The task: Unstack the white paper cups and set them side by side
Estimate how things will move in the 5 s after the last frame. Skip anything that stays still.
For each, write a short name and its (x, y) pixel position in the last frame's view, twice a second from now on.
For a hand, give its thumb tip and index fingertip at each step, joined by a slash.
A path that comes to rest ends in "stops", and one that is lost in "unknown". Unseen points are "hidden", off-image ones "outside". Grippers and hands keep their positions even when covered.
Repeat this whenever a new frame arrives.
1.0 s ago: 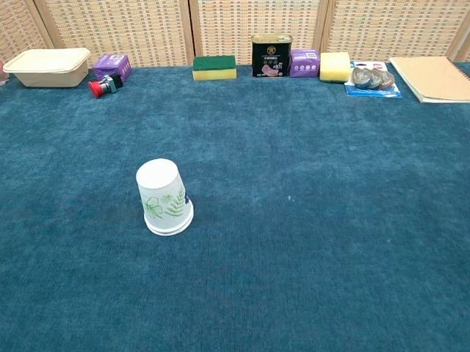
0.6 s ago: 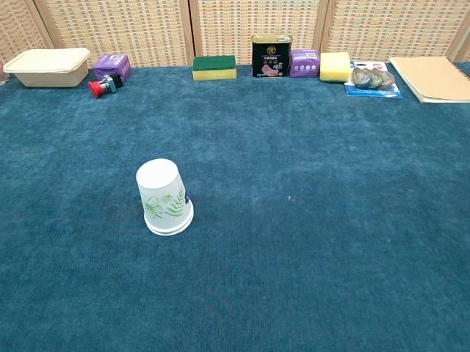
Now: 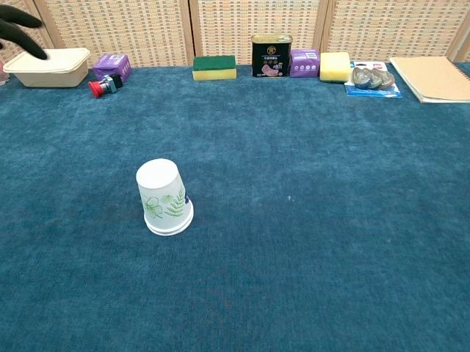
white paper cup with leaf print: (164, 195) (164, 195) (164, 195) (164, 195) (164, 195) (164, 195) (165, 192) (160, 171) (140, 135) (102, 127) (85, 154)
silver and black robot hand: (0, 125)/(46, 59) (100, 177)/(148, 114) (133, 194)/(178, 137) (136, 197)/(177, 146) (139, 197)/(174, 154) (143, 194)/(172, 159) (145, 187)/(170, 157) (137, 166)/(165, 134) (111, 128)/(141, 92) (71, 120)/(99, 84) (54, 149)/(83, 115)

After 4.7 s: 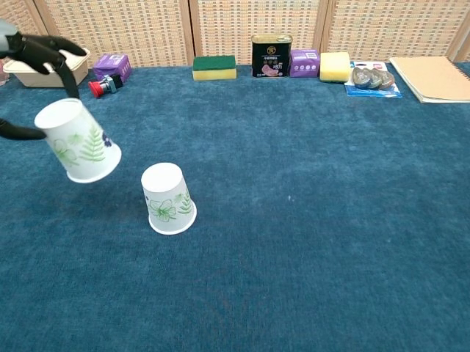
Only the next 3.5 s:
white paper cup with leaf print: (79, 141) (90, 166) (102, 189) (108, 190) (110, 193) (113, 194) stops
silver and black robot hand: (46, 135)/(76, 100) (61, 161)/(89, 128) (75, 186)/(102, 154) (83, 188)/(109, 157) (85, 190)/(111, 159) (88, 189)/(118, 153) (75, 174)/(118, 105) outside

